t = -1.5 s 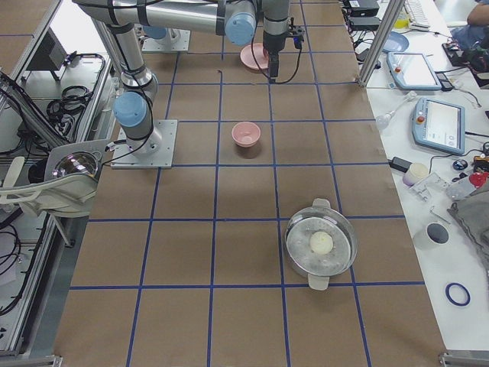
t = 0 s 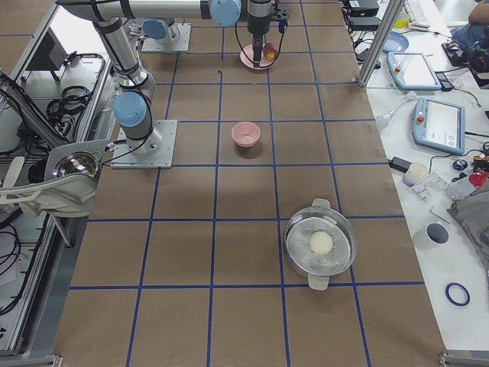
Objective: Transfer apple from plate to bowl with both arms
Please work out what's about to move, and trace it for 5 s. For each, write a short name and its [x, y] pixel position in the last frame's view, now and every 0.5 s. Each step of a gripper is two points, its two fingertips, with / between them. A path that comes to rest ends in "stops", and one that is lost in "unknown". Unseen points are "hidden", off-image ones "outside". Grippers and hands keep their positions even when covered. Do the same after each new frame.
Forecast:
pink bowl: [246, 134] [246, 134] [246, 134] [246, 134] [246, 134] [246, 134] [246, 134] [246, 134] [247, 133] [248, 131] [252, 120]
robot's left gripper: outside outside outside outside outside outside [272, 11]/[273, 20] [268, 27]/[269, 37] [271, 35]/[272, 45] [273, 44]/[274, 54] [270, 48]/[272, 57]
robot's right gripper: [257, 52]/[257, 67] [257, 53]/[257, 68] [257, 54]/[257, 69] [259, 55]/[258, 70] [270, 82]/[265, 98] [274, 115]/[267, 130] [254, 128]/[250, 144] [247, 135]/[244, 151] [246, 140]/[244, 151] [246, 145]/[245, 146] [253, 126]/[252, 127]

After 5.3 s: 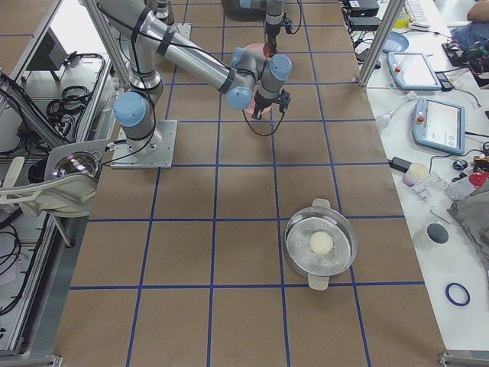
red apple: [270, 50] [271, 40] hidden hidden hidden hidden [251, 82] [249, 90] [248, 94] stops
pink bowl: [257, 105] [256, 92] [253, 92] [251, 94] stops
robot's left gripper: [271, 47]/[273, 55] [274, 38]/[275, 46] [273, 32]/[274, 41] [272, 32]/[273, 41] [269, 40]/[271, 48] [260, 59]/[262, 67] [253, 77]/[254, 87] [251, 87]/[253, 97] [250, 89]/[251, 99] [250, 83]/[252, 96] [255, 61]/[256, 74]
robot's right gripper: [254, 111]/[254, 112] [252, 100]/[252, 101] [247, 104]/[246, 104] [248, 101]/[246, 108] [261, 89]/[257, 103] [271, 84]/[265, 99] [277, 86]/[271, 101] [277, 85]/[271, 100] [277, 85]/[271, 100] [277, 87]/[271, 101] [277, 83]/[271, 97]

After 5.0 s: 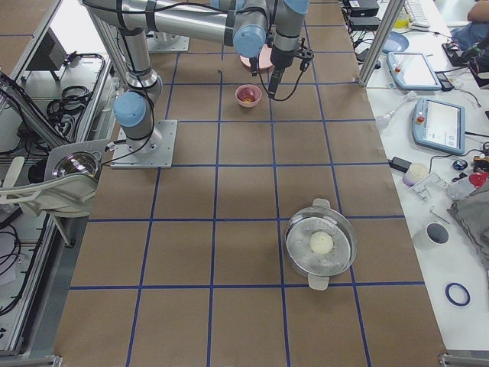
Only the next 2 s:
robot's left gripper: [254, 63]/[256, 75] [263, 21]/[264, 32] outside outside outside
robot's right gripper: [277, 84]/[271, 98] [272, 66]/[269, 80] [262, 51]/[260, 66] [256, 43]/[255, 59] [257, 47]/[256, 61]

